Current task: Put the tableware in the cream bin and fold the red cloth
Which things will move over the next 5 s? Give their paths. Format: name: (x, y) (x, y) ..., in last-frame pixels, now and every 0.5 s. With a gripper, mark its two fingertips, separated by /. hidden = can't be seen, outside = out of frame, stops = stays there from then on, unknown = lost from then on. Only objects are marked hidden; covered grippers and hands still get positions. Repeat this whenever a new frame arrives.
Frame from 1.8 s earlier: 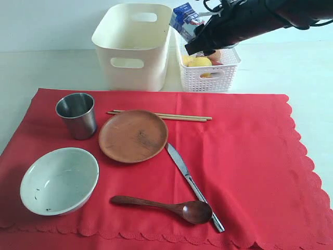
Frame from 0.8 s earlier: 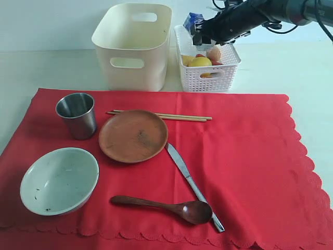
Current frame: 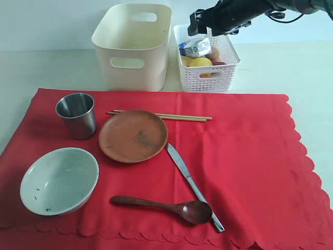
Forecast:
robot's right gripper: (189, 32)/(212, 33) (185, 34)/(206, 39) (197, 25)/(221, 30) (209, 25)/(236, 30) (228, 6)/(259, 10) (256, 5)/(289, 5) (263, 76)/(291, 65) (245, 147)/(261, 121) (241, 170)/(245, 132) (201, 217)/(198, 172) outside/(177, 214)

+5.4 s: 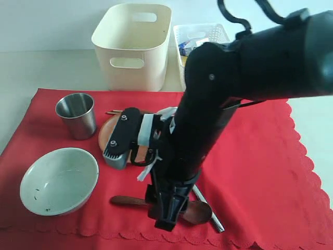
dark wooden spoon: (165, 208) (165, 208) (165, 208) (169, 202) (160, 182) (149, 147) (141, 90) (130, 47) (132, 17) (137, 18) (141, 28)
robot's right gripper: (155, 218)/(163, 184) (151, 217)/(162, 188) (158, 214)/(168, 189) (163, 209)/(167, 198) (153, 186)/(155, 181) (134, 163)/(138, 158) (136, 87)/(142, 85) (106, 43)/(112, 42) (126, 6)/(131, 6) (131, 2)/(136, 3) (136, 19)/(140, 19)

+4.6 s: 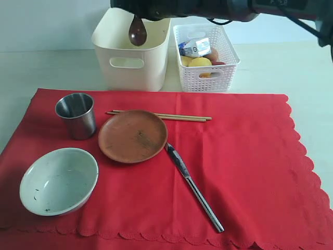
dark wooden spoon: (138, 19) (140, 33) (137, 61) stops
robot's right gripper: (132, 7)/(137, 7) (134, 21)/(142, 21) (127, 24)/(145, 22) (160, 48)/(177, 44) (179, 56)/(197, 51) (203, 87)/(221, 79) (223, 180)/(238, 169) (201, 179)/(217, 171) (194, 190)/(208, 178) (187, 189)/(202, 178) (187, 194)/(201, 183)

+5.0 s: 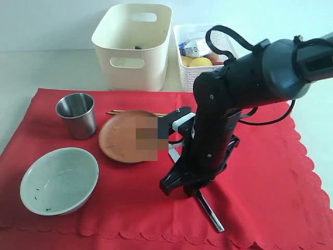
steel table knife: (194, 186) (192, 188) (198, 188) (213, 172) (205, 127) (162, 75) (119, 23) (123, 15) (132, 17) hidden (136, 63)
robot's right gripper: (187, 194)/(201, 183) (185, 195)/(200, 184) (191, 195)/(196, 191) (202, 176)/(206, 171) (207, 130)/(213, 125) (119, 49)/(126, 46) (102, 9)/(109, 9) (119, 3)/(125, 3) (134, 20)/(139, 19) (131, 22)/(144, 20) outside

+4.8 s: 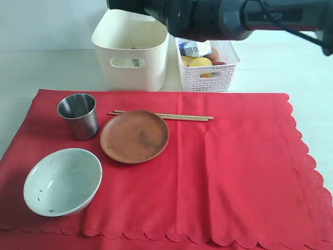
robot's right gripper: outside outside outside outside outside outside outside outside (327, 94)/(327, 94) (306, 106)/(306, 106) (300, 107)/(301, 107)

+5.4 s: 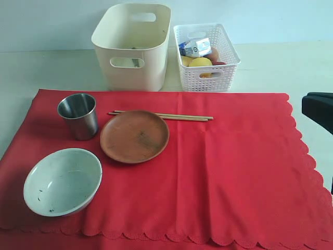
steel cup: (79, 117) (79, 117) (79, 117) (79, 117) (79, 117) (78, 114) (76, 64) (85, 4) (124, 31) (146, 40) (140, 45)
robot's left gripper: outside outside outside outside/(3, 78) (44, 110)/(67, 105) (71, 116)/(75, 115) (69, 66)/(73, 65) (75, 2)/(79, 1) (125, 35)/(129, 34) (115, 26)/(134, 26) (98, 10)/(119, 9)
robot's right gripper: (300, 107)/(301, 107) (302, 105)/(303, 105) outside outside outside outside outside outside outside outside outside

